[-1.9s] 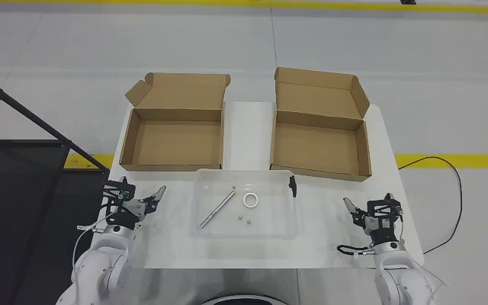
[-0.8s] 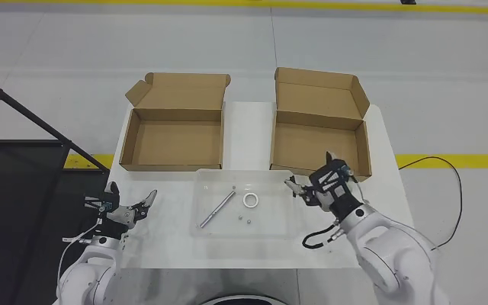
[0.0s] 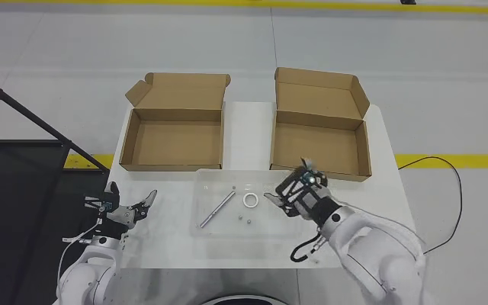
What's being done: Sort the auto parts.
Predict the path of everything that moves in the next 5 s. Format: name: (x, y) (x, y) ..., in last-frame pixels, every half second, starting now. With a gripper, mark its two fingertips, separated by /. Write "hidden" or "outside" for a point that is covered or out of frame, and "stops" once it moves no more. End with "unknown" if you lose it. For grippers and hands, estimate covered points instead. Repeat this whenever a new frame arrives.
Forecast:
silver metal ring: (251, 200) (251, 200) hidden (251, 200) (251, 200) (251, 200) (251, 200) (247, 196) (243, 179) (242, 162) (256, 141)
robot's right gripper: (263, 197)/(306, 157) (229, 218)/(252, 170) (232, 219)/(259, 176) (247, 209)/(265, 193) (248, 201)/(266, 193) (248, 198)/(264, 192) (249, 198)/(261, 193) (253, 194)/(253, 194) (241, 168)/(241, 168) (244, 162)/(244, 162) (261, 120)/(261, 120)

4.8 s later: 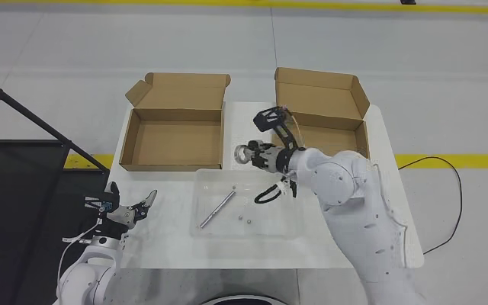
silver metal ring: (242, 154) (277, 123) (298, 114) (298, 137) (298, 148) (299, 150) hidden hidden (299, 150) stops
robot's right gripper: (245, 150)/(245, 149) (288, 101)/(288, 101) (299, 112)/(300, 112) (301, 133)/(302, 133) (296, 146)/(304, 144) (287, 135)/(314, 129) (253, 159)/(290, 137) (250, 163)/(287, 140) (234, 207)/(258, 171) (235, 222)/(245, 202) (236, 224)/(245, 207)

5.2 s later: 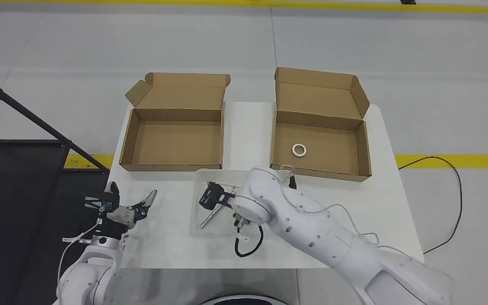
small metal nut: hidden hidden hidden (250, 158) (274, 143) hidden hidden hidden hidden (311, 158) (311, 158)
robot's right gripper: (236, 224)/(244, 208) (239, 220)/(242, 214) (229, 194)/(230, 194) (253, 155)/(254, 155) (276, 143)/(277, 143) (313, 142)/(313, 142) (316, 155)/(317, 155) (312, 159)/(312, 159) (306, 157)/(318, 152) (291, 149)/(315, 139) (257, 184)/(287, 155)

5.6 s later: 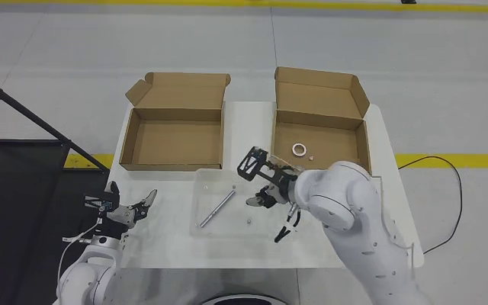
small metal nut: (249, 221) hidden hidden hidden hidden hidden hidden hidden hidden (282, 133) (308, 118)
robot's right gripper: (246, 204)/(274, 163) (240, 227)/(259, 184) (243, 224)/(251, 202) (245, 230)/(251, 212) (245, 221)/(245, 221) (247, 219)/(247, 218) (241, 232)/(247, 213) (243, 222)/(243, 221) (243, 189)/(243, 188) (282, 132)/(283, 131) (310, 116)/(310, 116)

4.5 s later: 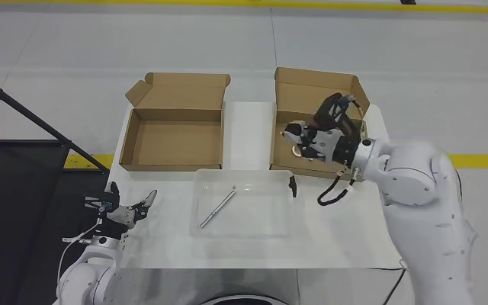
small metal nut: (282, 133) (308, 118) hidden hidden hidden (326, 158) stops
robot's left gripper: (109, 183)/(158, 192) (109, 183)/(158, 192) (109, 183)/(158, 192) (109, 183)/(158, 192) (109, 183)/(158, 192) (109, 183)/(158, 192) (114, 158)/(165, 178) (145, 134)/(187, 170) (156, 135)/(194, 174) (201, 151)/(224, 201) (207, 159)/(224, 210)
robot's right gripper: (282, 132)/(283, 131) (310, 116)/(310, 116) (312, 135)/(312, 135) (322, 151)/(323, 151) (319, 157)/(325, 155) (314, 153)/(332, 148) (293, 150)/(332, 128) (294, 176)/(329, 131) (298, 182)/(331, 134) stops

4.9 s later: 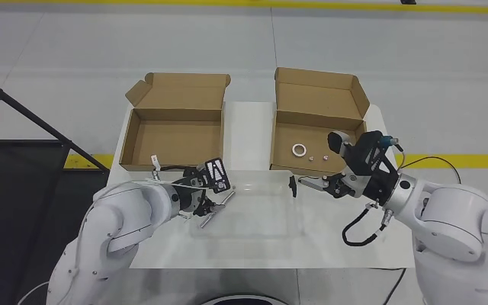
robot's left gripper: (207, 159)/(224, 210) (208, 157)/(228, 206) (212, 163)/(235, 212) (208, 176)/(228, 221) (211, 182)/(230, 227) (217, 184)/(238, 224) (218, 191)/(231, 213) (218, 194)/(229, 213) (219, 198)/(229, 214) (219, 201)/(228, 214) (225, 205)/(226, 206)

